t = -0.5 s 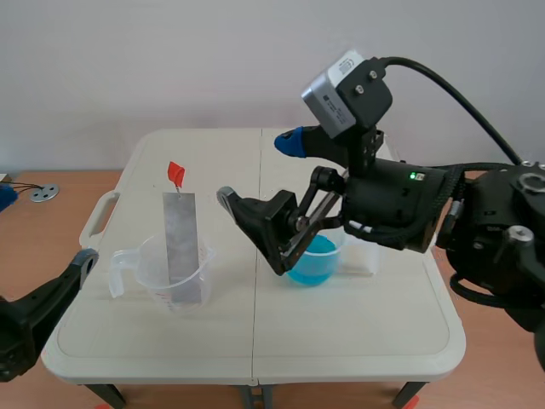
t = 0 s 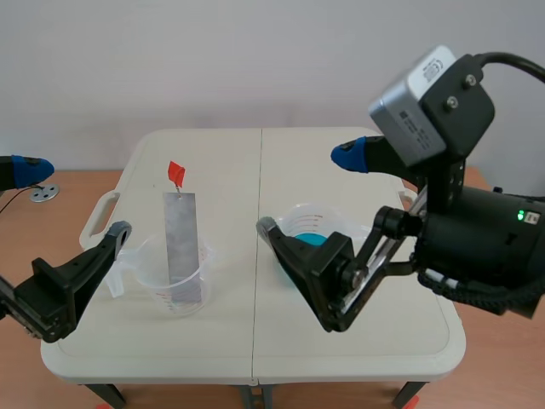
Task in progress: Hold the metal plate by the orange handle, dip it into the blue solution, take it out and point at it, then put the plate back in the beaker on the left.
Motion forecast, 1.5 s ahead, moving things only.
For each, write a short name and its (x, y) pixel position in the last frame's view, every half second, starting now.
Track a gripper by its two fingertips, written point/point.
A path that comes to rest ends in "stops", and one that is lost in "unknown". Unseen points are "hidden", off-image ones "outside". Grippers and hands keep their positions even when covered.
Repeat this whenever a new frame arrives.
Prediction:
robot's left gripper: (37, 161)/(108, 208) (38, 148)/(110, 196) (38, 148)/(110, 196) unknown
robot's right gripper: (269, 227)/(338, 162) (288, 256)/(374, 188) (315, 235)/(399, 170) unknown

